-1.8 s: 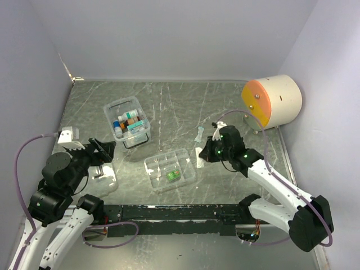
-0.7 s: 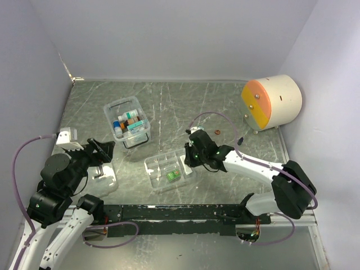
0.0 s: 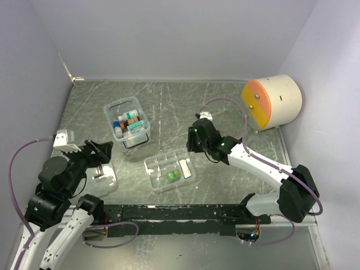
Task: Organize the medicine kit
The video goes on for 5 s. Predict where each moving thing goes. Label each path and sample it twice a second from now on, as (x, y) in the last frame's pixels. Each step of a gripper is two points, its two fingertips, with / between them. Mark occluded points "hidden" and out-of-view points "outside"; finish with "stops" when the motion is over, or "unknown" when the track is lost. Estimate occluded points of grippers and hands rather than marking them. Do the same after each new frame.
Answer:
light blue sachet: hidden (199, 134) (199, 134) (199, 134) (194, 145) (189, 157) (187, 166) (186, 168) stops
robot's right gripper: (188, 144)/(195, 144) (194, 129)/(201, 130) (196, 132)/(200, 132) (199, 132)/(199, 132) (196, 133)/(196, 133) (190, 159)/(190, 159) (186, 166)/(186, 165) (186, 164)/(186, 163) (184, 168)/(188, 166) (187, 147)/(195, 146) (210, 139)/(221, 141)

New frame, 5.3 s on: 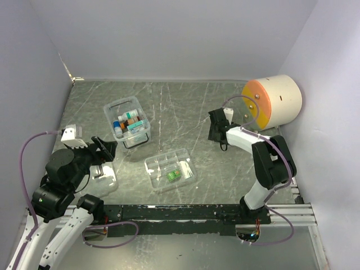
robot's right gripper: (214, 137)/(223, 139) (214, 130)/(221, 132) (213, 129)/(220, 131) (214, 131)/(220, 132) (215, 131)/(219, 132) (188, 137)/(193, 136) (171, 153)/(175, 152) (171, 156)/(175, 154) (170, 154)/(174, 153) (169, 156)/(175, 154) (167, 152)/(174, 150)

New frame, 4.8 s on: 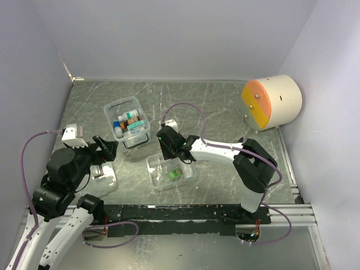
white flat packet: (187, 169) (187, 169) (187, 169) (187, 169) (187, 168) (188, 168) (188, 167) (189, 164) stops
light blue sachet: (188, 169) (188, 169) (188, 169) (188, 169) (188, 168) (189, 168) (189, 166) (190, 164) (191, 162) stops
robot's left gripper: (98, 143)/(117, 141) (103, 142)/(118, 141) (135, 148)/(142, 149) (153, 156)/(160, 158) (164, 153)/(173, 157) (170, 164)/(175, 169) (170, 164)/(174, 168) (172, 164)/(174, 166) (173, 161)/(175, 165) (172, 160)/(177, 166) (172, 161)/(178, 167)
robot's right gripper: (166, 154)/(174, 151) (181, 157)/(185, 156) (188, 164)/(189, 163) (186, 166)/(188, 166) (190, 160)/(195, 160) (197, 173)/(201, 174) stops

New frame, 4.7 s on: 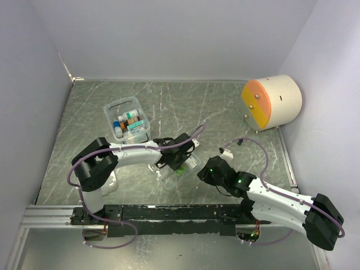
white flat packet: (190, 161) (189, 162) (189, 162) (188, 162) (188, 162) (188, 162) (188, 161) (188, 150) (179, 123) (147, 102) (126, 100)
light blue sachet: (191, 161) (190, 161) (190, 161) (190, 161) (190, 161) (190, 161) (189, 160) (189, 150) (180, 123) (157, 102) hidden
clear divided tray: (175, 167) (174, 168) (173, 169) (173, 169) (173, 169) (173, 169) (173, 168) (174, 159) (168, 135) (142, 114) (125, 110)
robot's left gripper: (173, 161)/(177, 166) (172, 162)/(178, 167) (173, 162)/(177, 166) (172, 162)/(178, 166) (172, 163)/(177, 167) (172, 164)/(178, 169) (173, 165)/(176, 167) (173, 158)/(176, 160) (169, 132)/(173, 133) (133, 108)/(137, 108) (122, 110)/(126, 109)
robot's right gripper: (198, 174)/(202, 175) (199, 174)/(203, 176) (197, 174)/(201, 175) (190, 175)/(195, 176) (190, 175)/(195, 176) (191, 175)/(196, 176) (193, 174)/(198, 176) (199, 164)/(204, 166) (204, 158)/(209, 160) (203, 160)/(208, 162) (203, 162)/(208, 164)

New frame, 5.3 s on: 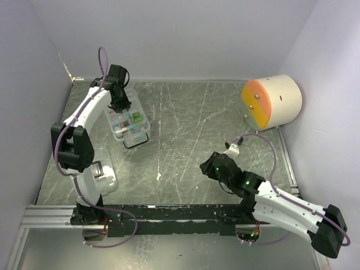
white flat packet: (125, 102) (124, 103) (124, 106) (124, 109) (124, 109) (124, 109) (124, 109) (125, 110) (129, 115) (141, 121) (152, 125)
light blue sachet: hidden hidden hidden hidden hidden (124, 108) (124, 108) (125, 109) (128, 114) (140, 121) (151, 125)
small round red tin: (112, 113) (112, 113) (113, 117) (114, 120) (114, 120) (114, 120) (114, 120) (115, 122) (121, 129) (141, 137) (159, 141)
clear divided tray: (127, 113) (127, 113) (127, 116) (127, 119) (127, 119) (127, 119) (127, 119) (129, 120) (134, 125) (151, 130) (165, 131)
clear medicine box with bottles: (128, 123) (128, 123) (128, 123) (128, 123) (128, 123) (128, 123) (128, 123) (129, 125) (135, 129) (151, 134) (165, 136)
robot's left gripper: (124, 112)/(127, 110) (125, 112)/(128, 110) (126, 118)/(129, 116) (125, 120)/(130, 117) (122, 121)/(133, 117) (115, 113)/(131, 108) (95, 103)/(108, 96) (109, 103)/(119, 98) (112, 116)/(120, 110) (128, 129)/(135, 125) (137, 135)/(148, 131)
robot's right gripper: (201, 165)/(206, 167) (200, 167)/(204, 168) (201, 168)/(205, 170) (202, 170)/(207, 171) (201, 169)/(206, 171) (200, 169)/(205, 171) (194, 168)/(201, 169) (174, 165)/(180, 164) (157, 153)/(163, 152) (172, 148)/(178, 148) (187, 150)/(193, 151)

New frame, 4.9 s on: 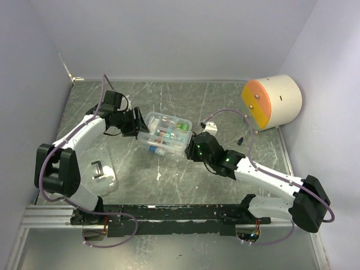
clear lid with black handle: (99, 172) (99, 172) (99, 172) (100, 170) (101, 169) (104, 166) (110, 162) (115, 160) (117, 161) (124, 157) (139, 131)
robot's left gripper: (139, 135)/(149, 131) (104, 138)/(121, 130) (97, 167)/(112, 158) (100, 169)/(113, 161) (100, 168)/(112, 161) (105, 163)/(115, 156) (113, 160)/(122, 152) (118, 158)/(126, 149) (117, 159)/(125, 150) (103, 140)/(118, 131) (110, 122)/(125, 122)
robot's right gripper: (186, 150)/(192, 151) (189, 151)/(195, 152) (188, 155)/(193, 155) (187, 156)/(193, 156) (179, 158)/(184, 157) (164, 163)/(172, 162) (136, 170)/(146, 166) (124, 170)/(135, 166) (127, 166)/(131, 165) (134, 159)/(138, 157) (163, 129)/(165, 128)

